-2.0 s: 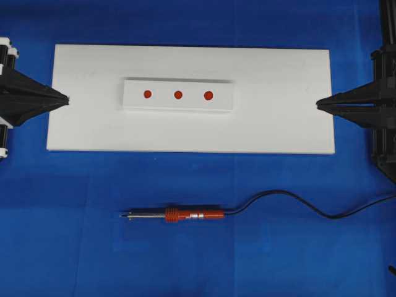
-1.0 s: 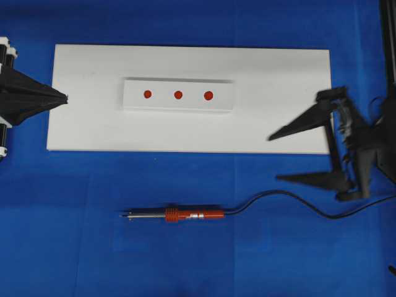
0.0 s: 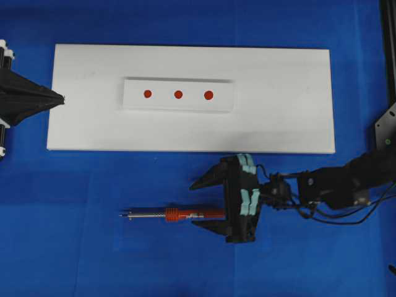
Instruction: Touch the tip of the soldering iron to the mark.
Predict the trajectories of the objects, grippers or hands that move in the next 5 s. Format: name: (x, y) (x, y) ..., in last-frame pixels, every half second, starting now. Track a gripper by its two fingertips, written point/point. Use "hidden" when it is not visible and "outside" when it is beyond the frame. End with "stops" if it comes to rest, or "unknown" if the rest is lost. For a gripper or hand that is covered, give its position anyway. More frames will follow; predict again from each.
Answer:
red-handled soldering iron: (173, 215) (173, 215) (173, 210) (179, 209) (183, 180) (187, 144) (191, 113) (198, 101) (205, 89) (209, 84) (209, 84)
robot's right gripper: (196, 226)/(196, 187) (190, 230)/(192, 198) (190, 216)/(190, 211) (197, 214)/(197, 208) (208, 205)/(208, 199) (207, 184)/(206, 178) (212, 109)/(213, 103) (216, 81)/(217, 75) (225, 90)/(226, 85) stops

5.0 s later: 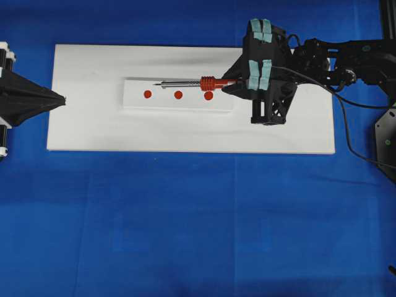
red-handled soldering iron: (209, 84) (202, 89) (196, 92) (197, 91) (197, 91) (197, 91) (197, 88) (198, 85) (204, 79) (225, 78) (238, 80)
robot's right gripper: (228, 90)/(228, 84) (220, 94)/(220, 89) (213, 97)/(213, 92) (213, 95)/(214, 90) (213, 96)/(214, 91) (213, 96)/(214, 91) (213, 96)/(214, 91) (215, 90)/(215, 85) (221, 81)/(221, 75) (245, 84)/(245, 78) (258, 86)/(259, 81)

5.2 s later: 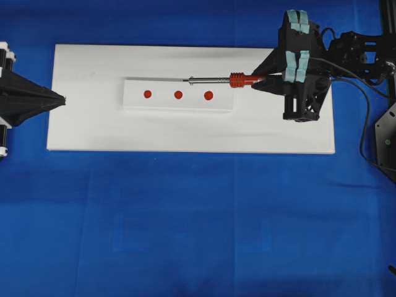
red-handled soldering iron: (238, 80) (238, 80) (234, 86) (230, 90) (228, 91) (228, 92) (228, 92) (228, 92) (230, 87) (232, 81) (241, 79)
robot's right gripper: (258, 87)/(258, 81) (257, 86)/(258, 81) (253, 93)/(253, 87) (246, 96)/(246, 91) (246, 97)/(246, 92) (246, 98)/(246, 93) (246, 98)/(246, 93) (246, 99)/(246, 94) (246, 98)/(247, 93) (252, 86)/(253, 80) (254, 86)/(255, 81)

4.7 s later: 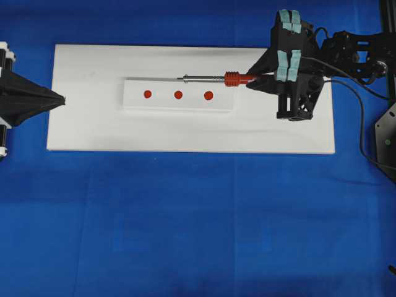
red-handled soldering iron: (233, 79) (246, 80) (270, 86) (270, 85) (267, 87) (266, 89) (264, 92) (262, 95) (262, 94) (262, 94) (264, 89)
robot's right gripper: (252, 86)/(253, 80) (264, 87)/(265, 81) (288, 93)/(289, 88) (289, 92)/(290, 87) (286, 94)/(287, 89) (279, 98)/(279, 93) (280, 101)/(281, 96) (280, 101)/(280, 96) (279, 102)/(280, 97) (279, 101)/(280, 96) (281, 96)/(282, 91)

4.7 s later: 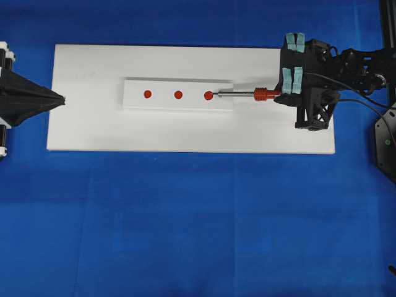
red-handled soldering iron: (262, 94) (266, 86) (269, 90) (270, 135) (266, 189) (227, 194) (179, 202) (169, 205) (170, 208) (173, 211) (173, 213)
robot's right gripper: (279, 101)/(280, 96) (286, 90)/(287, 85) (288, 90)/(289, 84) (291, 144)/(291, 138) (288, 193)/(287, 188) (246, 198)/(246, 193) (190, 208)/(190, 202) (186, 206)/(186, 201) (188, 213)/(188, 208) (188, 216)/(188, 210) (185, 233)/(188, 195)

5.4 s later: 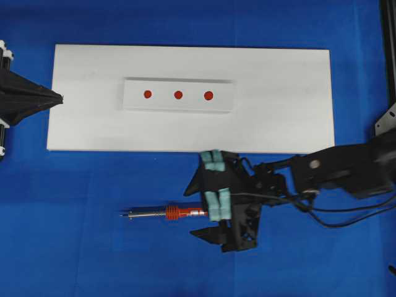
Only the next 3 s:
robot's right gripper: (193, 239)/(191, 195) (188, 196)/(189, 152) (186, 117)/(195, 76) (245, 109)/(252, 65) (311, 115)/(315, 70) (325, 123)/(329, 81) (325, 123)/(329, 81)

